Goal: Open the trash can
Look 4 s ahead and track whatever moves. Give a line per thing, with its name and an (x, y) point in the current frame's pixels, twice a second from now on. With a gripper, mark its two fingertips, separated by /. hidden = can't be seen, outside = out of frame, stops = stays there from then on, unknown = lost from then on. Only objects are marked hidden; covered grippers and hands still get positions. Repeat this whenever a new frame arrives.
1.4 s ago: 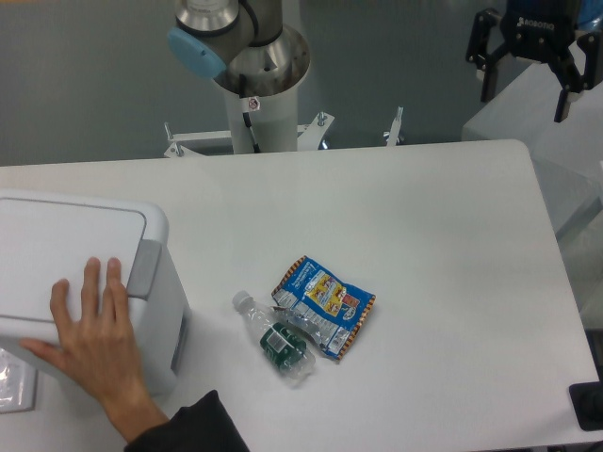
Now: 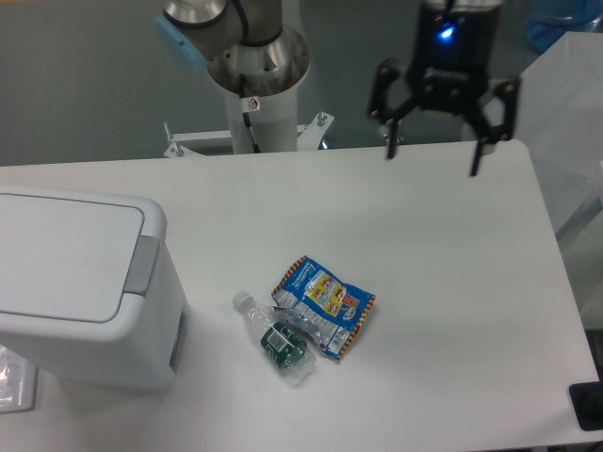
gripper: (462, 199)/(386, 181) (350, 236)/(271, 223) (257, 270)/(178, 261) (226, 291)/(151, 285) (221, 297)/(147, 293) (217, 299)/(144, 296) (216, 300)/(143, 298) stops

